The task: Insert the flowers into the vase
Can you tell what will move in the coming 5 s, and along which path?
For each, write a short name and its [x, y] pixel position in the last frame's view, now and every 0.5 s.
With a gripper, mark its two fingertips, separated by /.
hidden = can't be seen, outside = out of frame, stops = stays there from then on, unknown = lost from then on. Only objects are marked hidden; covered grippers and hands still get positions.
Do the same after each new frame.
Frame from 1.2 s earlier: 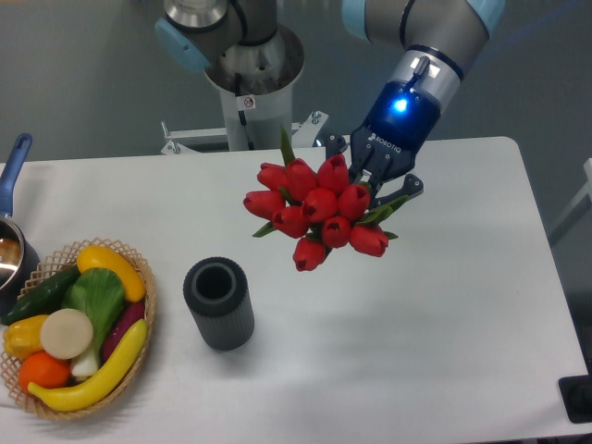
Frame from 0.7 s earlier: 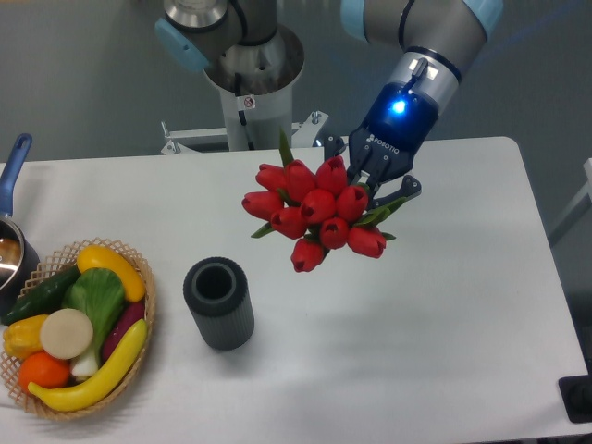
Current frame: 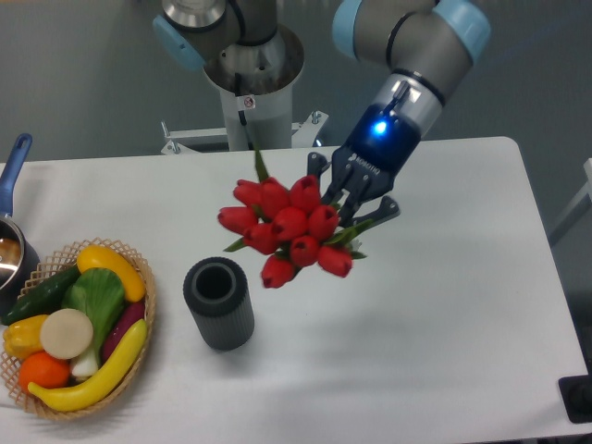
red tulip bouquet: [290, 228] [253, 203] [222, 177] [205, 180] [191, 192] [177, 203] [183, 223] [188, 242] [194, 261] [202, 256] [209, 252]
gripper: [321, 247]/[307, 238] [283, 244]/[269, 233] [245, 218]/[233, 205] [213, 222]/[202, 208] [185, 233]/[175, 218] [189, 249]/[180, 234] [196, 267]/[187, 253] [206, 284]/[197, 270] [211, 289]/[200, 272] [230, 301]/[202, 261] [239, 301]/[206, 255]

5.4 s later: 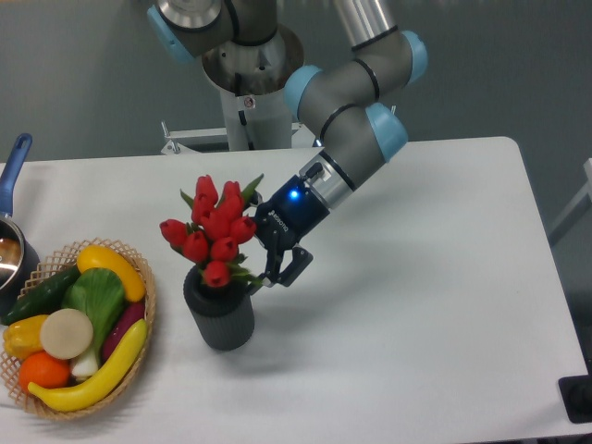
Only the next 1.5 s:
gripper: [248, 289]/[216, 247] [298, 262]/[261, 228] [410, 219]/[360, 199] [467, 173]/[418, 154]

